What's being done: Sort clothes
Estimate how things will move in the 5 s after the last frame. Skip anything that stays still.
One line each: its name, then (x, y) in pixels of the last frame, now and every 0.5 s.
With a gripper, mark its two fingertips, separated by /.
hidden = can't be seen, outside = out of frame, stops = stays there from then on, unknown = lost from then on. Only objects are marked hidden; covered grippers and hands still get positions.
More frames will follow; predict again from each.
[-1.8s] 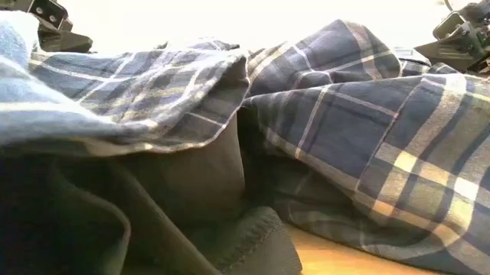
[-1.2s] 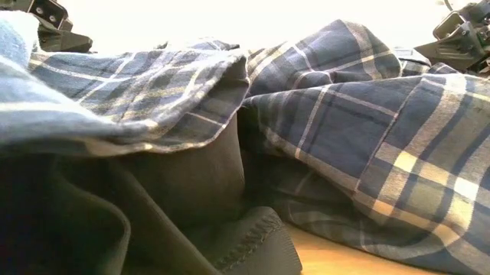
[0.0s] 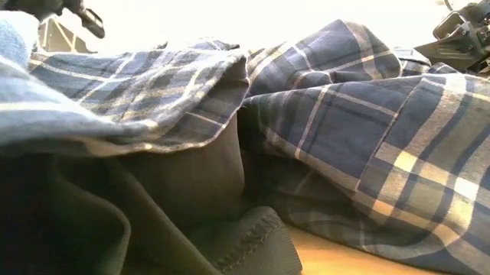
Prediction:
blue plaid shirt: (279, 126) (279, 126) (279, 126) (267, 115) (254, 104) (257, 109) (268, 123) stops
dark gray garment: (132, 195) (132, 195) (132, 195) (127, 189) (122, 183) (119, 180) stops
left gripper: (102, 21)/(103, 37) (167, 11)/(162, 28) (272, 61)/(249, 65) outside outside outside outside (241, 53)/(230, 52) (239, 26)/(225, 27) (278, 58)/(244, 59) (251, 69)/(226, 71)

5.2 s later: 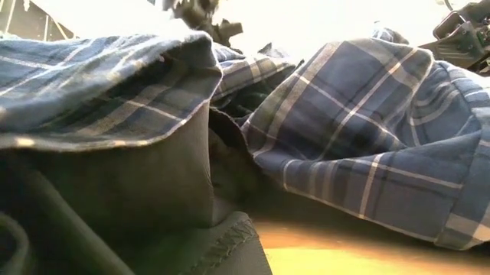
dark gray garment: (119, 180) (119, 180) (119, 180) (119, 180) (119, 180) (118, 177) (116, 168) stops
left gripper: (234, 70)/(214, 73) (227, 63)/(216, 64) (254, 73)/(242, 75) (264, 84)/(250, 86) (248, 79)/(233, 81) (242, 89)/(228, 90) (247, 81)/(233, 83) (182, 74)/(165, 76) (198, 82)/(182, 83) (239, 63)/(225, 61) (230, 18)/(221, 16)

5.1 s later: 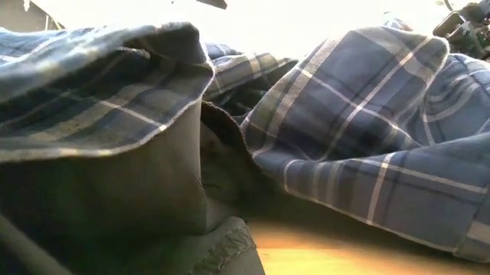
blue plaid shirt: (264, 124) (264, 125) (261, 123) (254, 107) (254, 107) (247, 125) (237, 134) (215, 35) (313, 70) (312, 104) (312, 115)
left gripper: (226, 8)/(218, 6) (178, 62)/(156, 62) (188, 80)/(168, 80) outside outside outside outside outside outside outside outside
right gripper: (410, 50)/(415, 57) (411, 51)/(416, 58) (413, 53)/(420, 62) (401, 43)/(418, 58) (337, 27)/(356, 37) (295, 103)/(333, 115) (295, 126)/(306, 130) outside outside (261, 38)/(267, 39) (273, 70)/(282, 71)

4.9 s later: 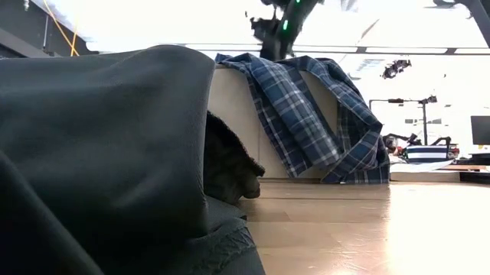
beige fabric bin: (262, 124) (262, 124) (262, 124) (262, 124) (262, 124) (262, 124) (262, 124) (264, 124) (270, 124) stops
right gripper: (262, 76)/(272, 78) (319, 42)/(324, 44) (335, 113)/(344, 117) (289, 69)/(296, 76) (342, 122)/(350, 127) (302, 81)/(309, 89) (275, 74)/(282, 80) (273, 97)/(281, 99) (271, 90)/(280, 91) (254, 80)/(262, 82) (282, 99)/(290, 101)

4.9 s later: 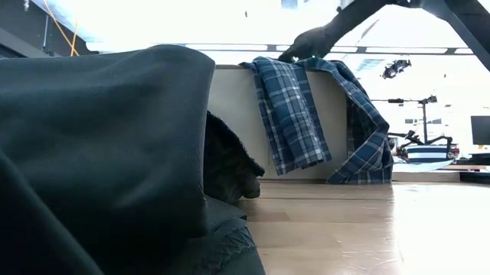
blue plaid shirt: (317, 118) (318, 118) (318, 118) (306, 122) (309, 122) (310, 123) (305, 125) (282, 95) (272, 107) (283, 115) (284, 116)
right gripper: (283, 115)/(291, 116) (278, 35)/(286, 39) (378, 89)/(387, 87) (325, 95)/(347, 128) (298, 39)/(310, 57) (331, 35)/(340, 44) (351, 155)/(361, 162) (299, 34)/(310, 47) (266, 60)/(276, 67) (288, 91)/(299, 94) (292, 109)/(303, 113)

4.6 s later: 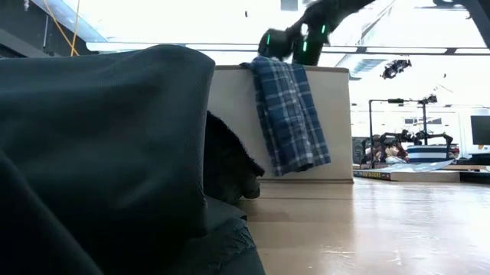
blue plaid shirt: (285, 116) (283, 116) (282, 116) (249, 95) (250, 107) (255, 111) hidden hidden hidden hidden hidden
beige fabric bin: (274, 125) (274, 125) (274, 125) (255, 125) (255, 125) (257, 125) (257, 125) (266, 124) (277, 123) (278, 123) (282, 123)
right gripper: (292, 98)/(303, 99) (292, 112)/(302, 116) (291, 126)/(302, 134) (226, 53)/(232, 63) (256, 80)/(272, 84) (270, 84)/(284, 87) (260, 87)/(272, 90) (255, 98)/(267, 100) (262, 106)/(271, 108) (249, 83)/(258, 84) (259, 105)/(268, 107)

